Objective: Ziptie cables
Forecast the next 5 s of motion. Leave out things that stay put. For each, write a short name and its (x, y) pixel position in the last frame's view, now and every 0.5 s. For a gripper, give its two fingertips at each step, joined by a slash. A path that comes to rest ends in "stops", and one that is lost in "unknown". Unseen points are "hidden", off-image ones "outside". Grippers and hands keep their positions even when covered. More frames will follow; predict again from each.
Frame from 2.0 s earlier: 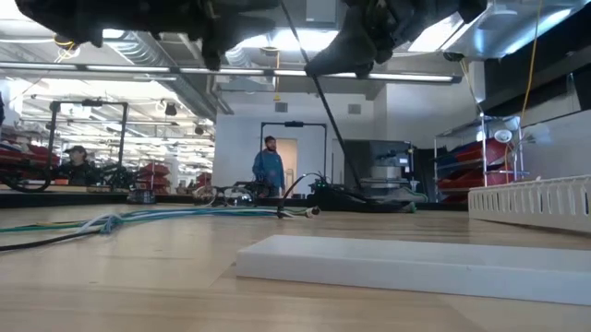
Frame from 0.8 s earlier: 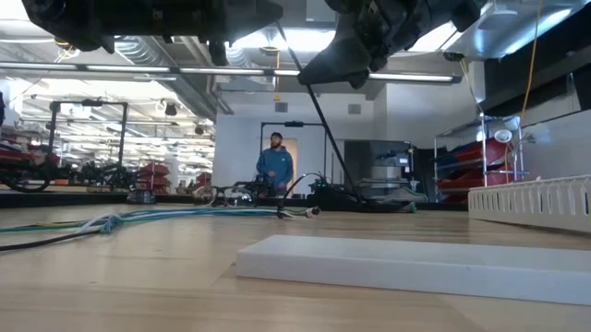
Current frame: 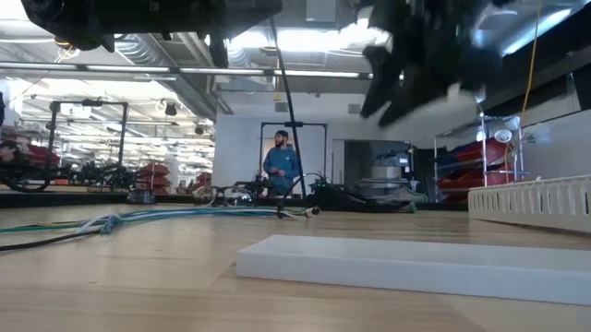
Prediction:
black zip tie: (290, 108) (303, 114) (301, 121) (298, 125) (294, 126) (291, 126) (287, 120) (282, 104) (260, 94) (263, 102) (256, 95)
black rounded plastic cap: (477, 67) (434, 192) (448, 202) (452, 205) (457, 202) (451, 205) (421, 205) (446, 205) (488, 224) stops
robot's left gripper: (281, 6)/(281, 6) outside (282, 2)/(282, 2) (282, 6)/(282, 6) (282, 6)/(282, 6) (282, 6)/(282, 6) (282, 4)/(282, 4) (282, 9)/(282, 9) (280, 46)/(280, 46) (271, 66)/(271, 66) (262, 64)/(262, 64)
robot's right gripper: (378, 125)/(362, 118) (336, 195)/(319, 169) (335, 200)/(315, 166) (313, 188)/(294, 153) (333, 190)/(313, 154) (325, 194)/(303, 158) (279, 192)/(261, 164) (266, 173)/(266, 172) (223, 115)/(223, 115) (222, 63)/(222, 63) (222, 62)/(222, 62)

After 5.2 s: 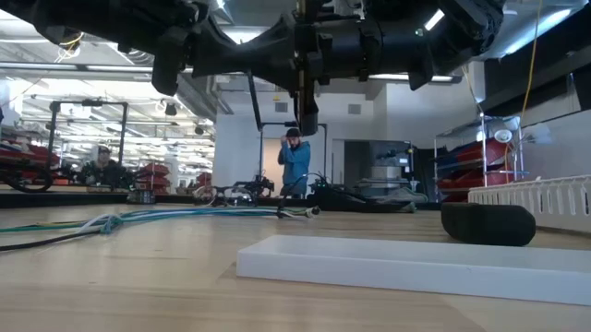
black zip tie: (254, 92) (253, 92) (253, 91) (252, 91) (251, 92) (252, 93) (253, 96) (252, 97) (253, 100) (254, 106) (254, 115)
robot's left gripper: (259, 64)/(259, 64) (257, 67)/(257, 67) (257, 66)/(257, 66) (257, 66)/(257, 66) (258, 66)/(258, 66) (258, 67)/(258, 67) (259, 66)/(259, 66) (258, 73)/(258, 73) (262, 74)/(262, 74) (265, 74)/(265, 74) (265, 81)/(265, 81)
robot's right gripper: (221, 59)/(221, 59) (222, 62)/(222, 62) (223, 67)/(223, 67) (221, 60)/(221, 60) (221, 59)/(221, 59) (223, 62)/(223, 62) (225, 67)/(225, 67) (223, 51)/(223, 51) (227, 55)/(227, 55) (227, 57)/(227, 57) (225, 72)/(227, 76)

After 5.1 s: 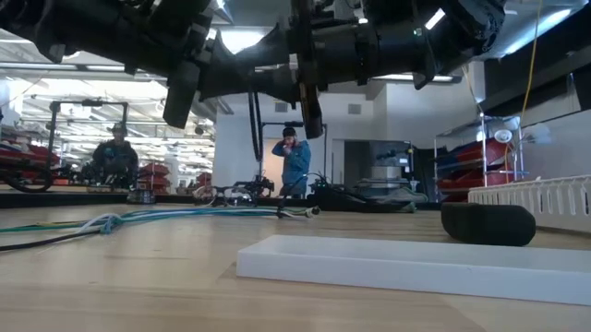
black zip tie: (254, 116) (265, 144) (274, 166) (274, 166) (271, 166) (268, 162) (252, 143) (254, 125) (255, 108) (257, 90) (256, 90)
robot's left gripper: (266, 81)/(266, 82) (266, 82)/(266, 82) (265, 82)/(265, 82) (265, 83)/(265, 83) (265, 84)/(265, 84) (265, 84)/(265, 84) (265, 84)/(265, 84) (261, 92)/(261, 92) (263, 69)/(263, 69) (263, 56)/(263, 56) (267, 57)/(267, 58)
robot's right gripper: (224, 70)/(227, 81) (239, 99)/(244, 112) (318, 165)/(312, 156) (298, 202)/(287, 184) (292, 217)/(277, 196) (291, 219)/(274, 199) (256, 179)/(256, 179) (223, 95)/(223, 95) (246, 82)/(246, 82) (247, 93)/(247, 93) (239, 91)/(239, 91)

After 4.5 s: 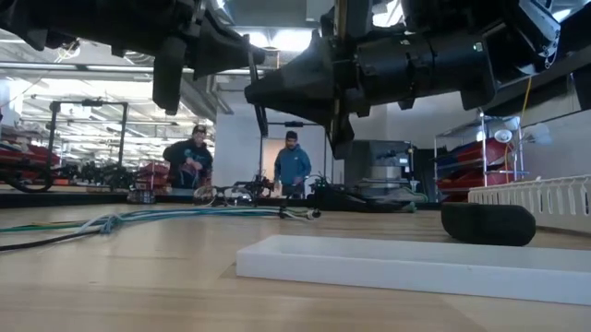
black zip tie: (257, 90) (256, 90) (255, 90) (254, 90) (253, 87) (250, 89) (244, 95) (248, 90) (256, 84) (250, 98) (252, 103)
robot's left gripper: (263, 56)/(263, 56) (267, 57)/(267, 58) (264, 59)/(264, 59) (263, 59)/(263, 59) (262, 60)/(262, 60) (261, 63)/(261, 63) (259, 76)/(259, 76) (262, 77)/(262, 77) (262, 79)/(262, 79) (262, 81)/(262, 81) (261, 85)/(261, 85)
robot's right gripper: (247, 93)/(247, 93) (239, 91)/(239, 91) (240, 91)/(240, 91) (241, 94)/(241, 94) (240, 81)/(240, 81) (240, 69)/(240, 69) (236, 72)/(236, 72) (229, 54)/(230, 63) (280, 17)/(277, 44) (274, 45)/(276, 66) (244, 31)/(245, 57)

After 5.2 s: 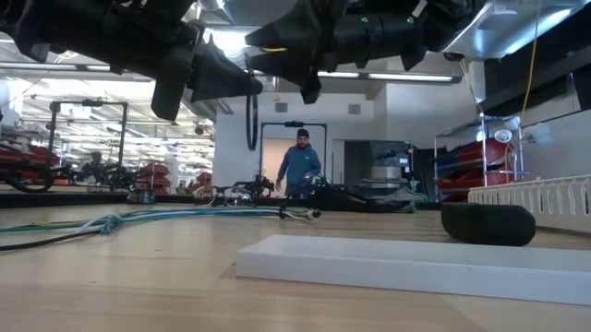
black zip tie: (251, 106) (252, 108) (254, 94) (249, 107) (248, 111) (250, 110) (252, 108) (251, 104) (249, 98) (247, 92) (241, 86)
multicoloured cable bundle: (157, 219) (157, 219) (157, 219) (157, 219) (157, 219) (157, 219) (157, 219) (155, 218) (151, 218) (147, 218) (144, 217)
robot's left gripper: (260, 88)/(260, 88) (260, 88)/(260, 88) (262, 92)/(262, 92) (261, 96)/(261, 96) (261, 96)/(261, 96) (261, 95)/(261, 95) (262, 93)/(262, 93) (263, 91)/(263, 91) (263, 91)/(263, 91) (262, 85)/(262, 85) (251, 56)/(251, 56)
robot's right gripper: (246, 42)/(246, 61) (242, 65)/(242, 65) (237, 41)/(237, 41) (277, 61)/(280, 62) (312, 171)/(317, 173) (304, 207)/(315, 207) (302, 213)/(314, 213) (307, 220)/(315, 218) (314, 228)/(314, 229) (289, 183)/(289, 189) (307, 225)/(281, 197)

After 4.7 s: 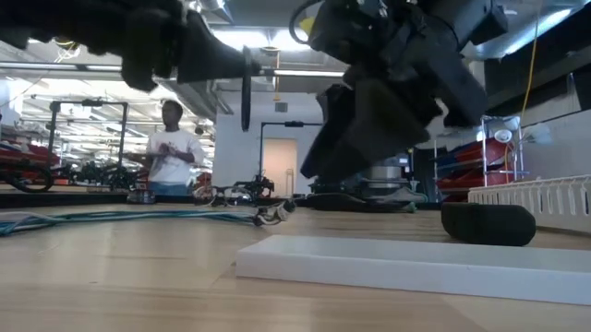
black zip tie: (247, 89) (238, 84) (233, 96) (241, 128) (248, 147) (243, 159) (246, 176) (251, 191) (248, 189) (247, 191) (250, 197)
robot's left gripper: (259, 69)/(259, 69) (249, 55)/(249, 55) (248, 60)/(248, 60) (266, 122)/(266, 122) (269, 160)/(269, 160) (265, 172)/(265, 172) (270, 199)/(270, 199) (272, 215)/(272, 215) (272, 213)/(272, 213) (277, 206)/(277, 206) (277, 207)/(277, 207)
robot's right gripper: (322, 183)/(306, 177) (276, 239)/(252, 203) (267, 213)/(266, 211) (241, 167)/(241, 167) (241, 168)/(241, 168) (238, 162)/(238, 162) (236, 191)/(239, 192) (246, 205)/(249, 205) (256, 212)/(258, 212) (252, 203)/(260, 204) (268, 216)/(273, 215)

